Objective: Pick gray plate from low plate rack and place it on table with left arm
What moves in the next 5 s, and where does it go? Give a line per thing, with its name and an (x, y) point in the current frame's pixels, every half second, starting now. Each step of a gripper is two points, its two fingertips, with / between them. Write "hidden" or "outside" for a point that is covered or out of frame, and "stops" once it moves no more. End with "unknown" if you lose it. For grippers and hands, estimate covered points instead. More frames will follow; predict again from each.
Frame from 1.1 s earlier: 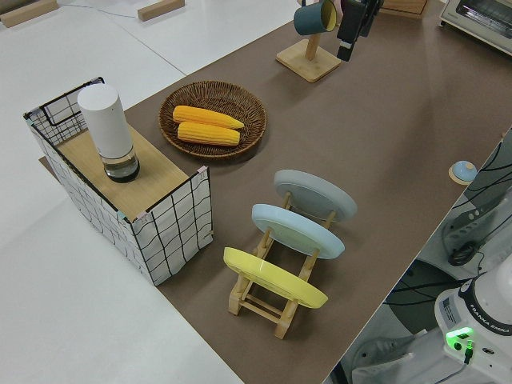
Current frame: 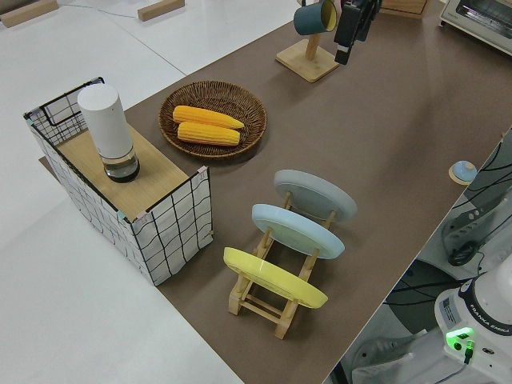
gray plate: (315, 197) (315, 197) (315, 197) (315, 197) (315, 197) (317, 188) (319, 179) (327, 164) (337, 150) (346, 141) (355, 132)
black robot gripper: (341, 63)/(360, 40) (330, 106)/(349, 86) (319, 148)/(338, 132) (309, 189)/(327, 176) (311, 198)/(318, 190) (314, 185)/(321, 178) (317, 172)/(323, 165) (325, 156)/(331, 150) (335, 146)/(340, 139) (344, 141)/(347, 135) (353, 137)/(355, 131)

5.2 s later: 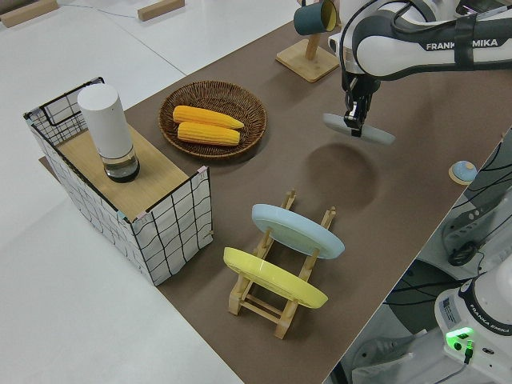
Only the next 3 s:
gray plate: (358, 129) (358, 132) (357, 135) (357, 139) (354, 142) stops
black robot gripper: (356, 135)/(358, 129) (355, 138)/(356, 132) (353, 142)/(354, 135) (351, 144)/(351, 137) (339, 136)/(340, 127) (331, 112)/(338, 99) (325, 81)/(340, 64)

